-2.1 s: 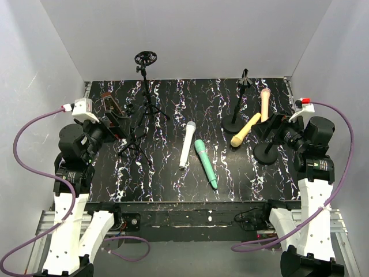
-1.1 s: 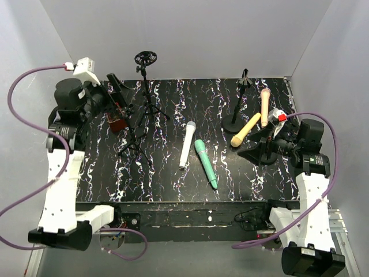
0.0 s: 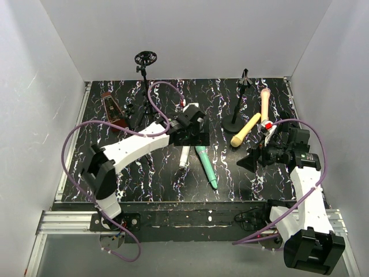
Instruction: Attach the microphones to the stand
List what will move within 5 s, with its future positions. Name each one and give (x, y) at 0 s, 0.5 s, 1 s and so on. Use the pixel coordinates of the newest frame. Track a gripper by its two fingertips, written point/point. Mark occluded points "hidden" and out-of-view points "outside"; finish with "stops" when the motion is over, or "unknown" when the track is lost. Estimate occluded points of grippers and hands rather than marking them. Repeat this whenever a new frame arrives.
green microphone: (205, 163) (205, 163) (205, 163) (207, 160) (215, 139) (222, 122) (221, 123) (221, 126) (218, 127) (192, 126) (157, 106)
robot's left gripper: (188, 144)/(208, 144) (196, 155)/(212, 152) (199, 158)/(209, 156) (204, 155)/(210, 154) (220, 121)/(225, 122) (223, 111)/(228, 112) (223, 114)/(232, 117) (224, 120)/(229, 123) (226, 122)/(228, 123) (190, 122)/(194, 126) (161, 99)/(168, 103)
robot's right gripper: (237, 162)/(247, 151) (237, 159)/(248, 149) (237, 159)/(248, 148) (237, 159)/(247, 149) (229, 158)/(234, 144) (218, 142)/(221, 138) (219, 145)/(220, 141) (220, 148)/(220, 144) (220, 149)/(220, 145) (225, 158)/(227, 143) (227, 175)/(229, 160)

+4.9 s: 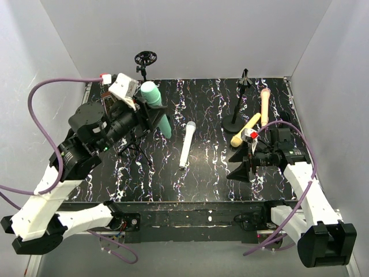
green microphone: (157, 109) (161, 94) (135, 71) (130, 69) (127, 71) (127, 77) (126, 80) stops
robot's left gripper: (161, 102)/(168, 106) (162, 87)/(169, 90) (134, 65)/(142, 66) (128, 63)/(136, 64) (125, 67)/(133, 68) (123, 70)/(131, 71) (124, 77)/(132, 78) (124, 79)/(131, 79) (127, 79)/(134, 79) (127, 79)/(134, 79) (122, 95)/(143, 95)

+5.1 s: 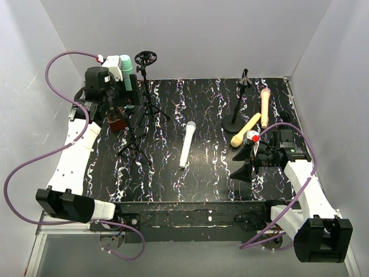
green microphone: (127, 81) (127, 81) (127, 81) (127, 81) (127, 81) (126, 80) (109, 77) (80, 72) (78, 66) (72, 68) (71, 69)
small black tripod stand: (133, 140) (133, 140) (133, 140) (133, 140) (133, 140) (132, 139) (121, 137) (101, 132) (98, 126) stops
robot's left gripper: (121, 95)/(142, 95) (115, 101)/(137, 101) (115, 115)/(137, 115) (117, 132)/(138, 133) (126, 130)/(141, 133) (133, 124)/(135, 124) (118, 119)/(119, 119) (94, 117)/(95, 117) (93, 109)/(94, 109) (91, 111)/(92, 111) (91, 113)/(95, 112)

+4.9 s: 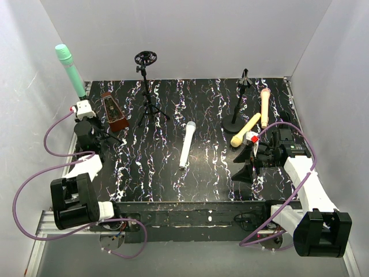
black tripod stand with ring mount: (148, 89) (148, 89) (148, 89) (148, 89) (148, 89) (148, 89) (148, 89) (148, 89) (148, 91) (147, 103) (159, 134)
robot's left gripper: (91, 113)/(94, 112) (84, 120)/(101, 115) (86, 125)/(105, 116) (115, 127)/(130, 121) (147, 125)/(163, 126) (146, 104)/(162, 108) (140, 90)/(156, 92) (144, 82)/(153, 84) (149, 82)/(150, 82) (149, 98)/(150, 98) (164, 133)/(164, 134)

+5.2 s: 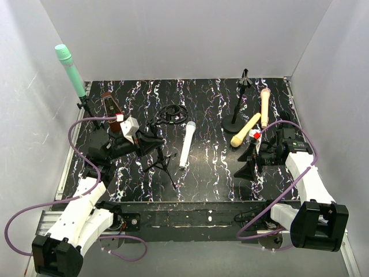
white microphone: (187, 144) (187, 144) (187, 144) (187, 144) (187, 144) (187, 144) (187, 144) (187, 144) (188, 144) (194, 144) (203, 137)
robot's left gripper: (164, 140)/(164, 140) (162, 143)/(162, 145) (148, 137)/(161, 154) (130, 125)/(147, 136) (130, 132)/(148, 141) (118, 143)/(138, 147) (117, 143)/(138, 146) (117, 143)/(138, 146) (116, 143)/(137, 147) (115, 143)/(136, 147) (113, 143)/(135, 148)
robot's right gripper: (234, 175)/(237, 160) (234, 175)/(237, 161) (234, 174)/(238, 160) (235, 173)/(239, 159) (234, 158)/(241, 148) (213, 157)/(223, 152) (192, 143)/(205, 142) (183, 147)/(198, 145) (183, 154)/(195, 151) (194, 151)/(197, 150) (204, 142)/(209, 140)

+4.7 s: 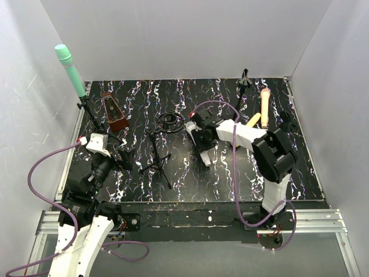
white microphone: (198, 144) (208, 130) (221, 121) (228, 128) (240, 125) (244, 126) (245, 127) (241, 125) (217, 111) (193, 97) (172, 85)
robot's left gripper: (115, 143)/(136, 147) (111, 144)/(133, 149) (116, 123)/(133, 131) (154, 102)/(162, 106) (217, 116)/(230, 129) (240, 123)/(251, 134) (246, 121)/(251, 125) (251, 123)/(256, 127) (223, 110)/(228, 115) (178, 74)/(185, 78) (174, 79)/(181, 82)
robot's right gripper: (199, 152)/(205, 150) (208, 142)/(214, 139) (220, 136)/(224, 132) (230, 143)/(231, 137) (239, 140)/(241, 135) (241, 142)/(242, 137) (241, 143)/(242, 138) (241, 144)/(242, 138) (240, 150)/(242, 136) stops

